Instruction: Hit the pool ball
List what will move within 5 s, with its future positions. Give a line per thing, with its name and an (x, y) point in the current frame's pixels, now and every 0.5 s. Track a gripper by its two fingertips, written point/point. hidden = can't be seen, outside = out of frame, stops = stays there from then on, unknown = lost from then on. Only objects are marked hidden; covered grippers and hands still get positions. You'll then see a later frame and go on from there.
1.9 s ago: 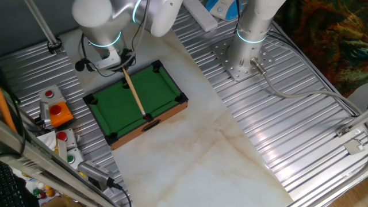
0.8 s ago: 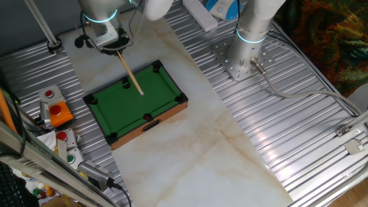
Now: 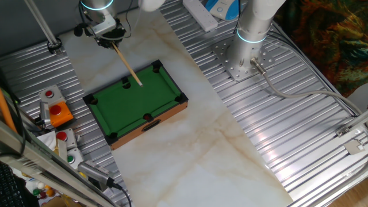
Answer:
small wooden pool cue with black handle: (117, 50) (115, 49) (114, 50) (112, 51) (109, 53) (105, 54) (105, 55) (104, 56) (104, 57) (105, 62) (105, 63)
gripper: (116, 47)/(113, 48) (114, 47)/(111, 48) (112, 47)/(109, 49) (106, 48)/(104, 50) (98, 50)/(97, 52) (95, 52)/(94, 55) (95, 55)/(94, 58) (95, 57)/(95, 60) (95, 60)/(95, 62) (95, 65)/(95, 67) (95, 67)/(96, 69)

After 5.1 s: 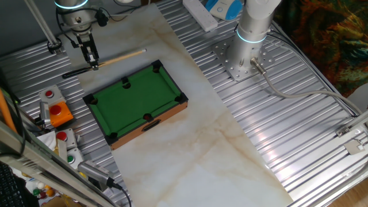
small wooden pool cue with black handle: (105, 63) (105, 63) (111, 79) stops
gripper: (95, 67)/(96, 69) (95, 67)/(96, 69) (95, 67)/(96, 69) (95, 67)/(96, 69) (95, 67)/(96, 69) (95, 67)/(96, 69) (95, 64)/(96, 68) (96, 63)/(95, 67) (97, 61)/(95, 64) stops

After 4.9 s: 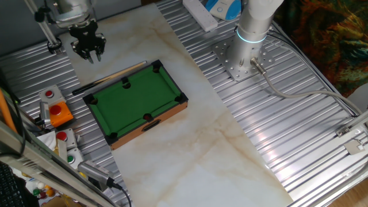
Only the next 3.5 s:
gripper: (98, 61)/(94, 62) (99, 62)/(94, 62) (102, 65)/(98, 64) (113, 72)/(111, 69) (124, 78)/(124, 78) stops

